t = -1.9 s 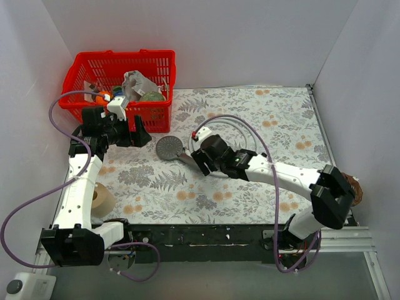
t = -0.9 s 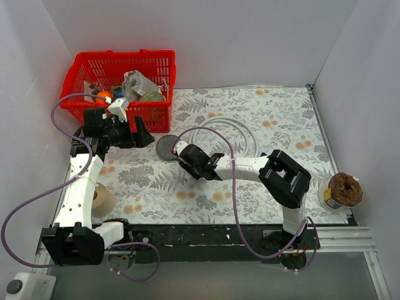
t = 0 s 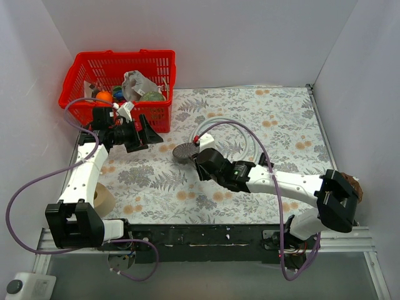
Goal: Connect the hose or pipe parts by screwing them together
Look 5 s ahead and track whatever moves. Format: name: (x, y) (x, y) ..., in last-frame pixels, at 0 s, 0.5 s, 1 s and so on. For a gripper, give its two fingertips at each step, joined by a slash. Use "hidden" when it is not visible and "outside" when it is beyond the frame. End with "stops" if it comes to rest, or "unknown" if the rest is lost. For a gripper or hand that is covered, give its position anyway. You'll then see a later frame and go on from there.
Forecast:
grey shower head: (193, 157) (191, 162) (190, 165) (184, 167) (178, 167) (172, 165) (163, 163) (157, 159) (155, 155) (153, 150) (152, 148)
robot's left gripper: (148, 147)/(163, 140) (166, 153)/(179, 142) (166, 169)/(178, 157) (166, 169)/(178, 155) (164, 177)/(174, 160) (161, 164)/(166, 144) (159, 159)/(162, 141) (156, 149)/(156, 139) (154, 143)/(155, 135) (154, 137)/(156, 131) (150, 135)/(153, 129)
robot's right gripper: (198, 168)/(205, 165) (194, 168)/(201, 165) (194, 162)/(202, 159) (182, 162)/(190, 160) (178, 158)/(186, 155) (172, 160)/(181, 158) (161, 170)/(170, 166) (164, 180)/(172, 175) (165, 181)/(173, 177) (161, 184)/(174, 177) (157, 181)/(172, 171)

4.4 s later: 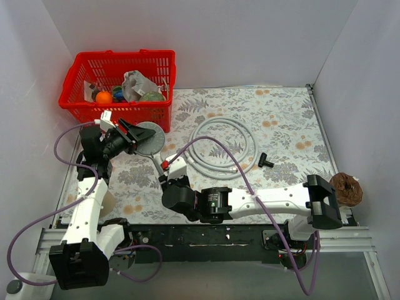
grey shower head: (154, 151) (152, 149) (153, 153) (152, 153) (152, 151) (156, 149) (158, 146) (156, 145) (155, 135) (134, 133) (133, 136)
robot's left gripper: (152, 138)/(155, 131) (151, 135)/(154, 129) (151, 141)/(155, 136) (149, 139)/(153, 134) (147, 138)/(154, 131) (151, 136)/(158, 129) (153, 135)/(155, 133) (154, 136)/(156, 135) (149, 129)/(151, 128) (125, 133)/(127, 129) (127, 134)/(129, 132)
robot's right gripper: (163, 183)/(172, 178) (159, 180)/(174, 171) (150, 178)/(166, 166) (150, 177)/(164, 167) (154, 175)/(162, 170) (160, 173)/(167, 170) (160, 172)/(168, 168) (157, 169)/(164, 166) (174, 155)/(187, 150) (189, 162)/(198, 158) (185, 152)/(194, 145)

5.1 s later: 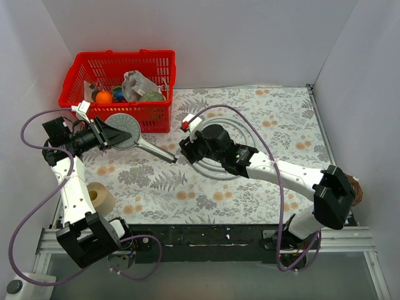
grey shower head: (134, 137) (140, 137) (147, 138) (151, 138) (146, 141) (141, 138) (140, 139) (144, 143) stops
robot's left gripper: (130, 136)/(131, 134) (146, 139)/(148, 138) (147, 138)/(149, 136) (146, 135)/(148, 133) (143, 133)/(149, 130) (138, 132)/(142, 131) (139, 134)/(142, 133) (144, 137)/(147, 136) stops
robot's right gripper: (181, 151)/(190, 141) (174, 163)/(181, 143) (165, 176)/(170, 157) (166, 163)/(170, 156) (155, 169)/(161, 164) (149, 168)/(156, 163) (149, 171)/(159, 162) (188, 142)/(203, 133) (191, 165)/(198, 159) (186, 164)/(193, 159) (183, 161)/(187, 158)

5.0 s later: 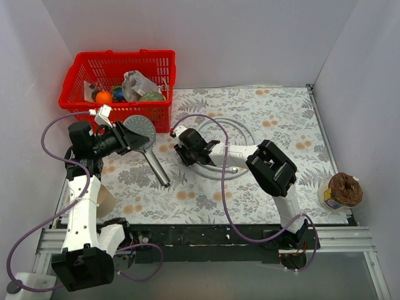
grey shower head: (146, 145) (145, 143) (146, 139) (155, 153) (156, 159) stops
coiled light grey hose: (223, 148) (223, 149) (222, 152) (224, 159) stops
robot's left gripper: (145, 139)/(148, 138) (144, 138)/(147, 136) (146, 135)/(148, 133) (155, 149)/(156, 147) (154, 155)/(156, 153) (153, 153)/(156, 152) stops
robot's right gripper: (183, 160)/(187, 157) (188, 161)/(191, 159) (191, 168)/(193, 165) (195, 190)/(198, 187) (190, 199)/(192, 195) (182, 196)/(184, 193) (181, 194)/(184, 191) (187, 199)/(190, 196) (183, 194)/(186, 191) (182, 191)/(185, 188) (182, 189)/(185, 186)

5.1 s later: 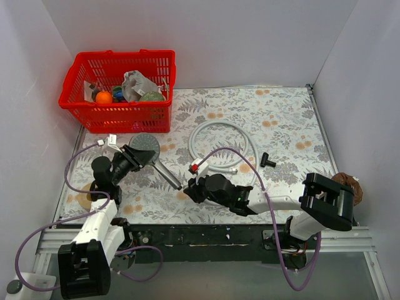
grey shower head: (153, 157) (142, 155) (144, 156) stops
robot's left gripper: (150, 152)/(153, 150) (139, 151)/(141, 149) (141, 153)/(143, 151) (141, 153)/(143, 151) (141, 153)/(143, 151) (141, 153)/(143, 151) (140, 153)/(143, 151) (141, 153)/(143, 151) stops
robot's right gripper: (184, 189)/(187, 187) (189, 197)/(192, 194) (184, 199)/(196, 187) (192, 193)/(201, 183) (187, 194)/(193, 185) (187, 189)/(189, 186) (185, 189)/(188, 186) (183, 193)/(185, 190) (178, 187)/(180, 184) (177, 188)/(179, 185) (178, 185)/(181, 182)

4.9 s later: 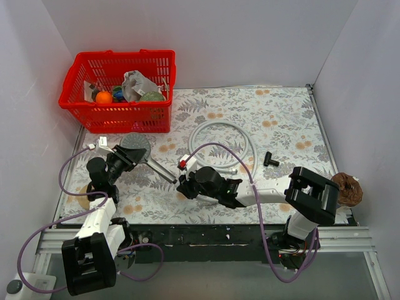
grey shower head: (146, 154) (147, 155) (147, 154) (146, 153) (148, 156) (149, 158) (150, 160) stops
robot's left gripper: (143, 151)/(145, 149) (144, 152)/(146, 150) (145, 151)/(147, 150) (144, 150)/(146, 148) (147, 152)/(149, 150) (149, 154)/(151, 152) (150, 157)/(151, 156) stops
robot's right gripper: (177, 186)/(180, 184) (179, 185)/(182, 182) (178, 186)/(181, 183) (178, 185)/(180, 182) (178, 188)/(180, 187) (177, 190)/(179, 188) (177, 178)/(184, 165) (175, 191)/(186, 172) (184, 200)/(192, 184) (180, 196)/(186, 185) (181, 194)/(184, 190)

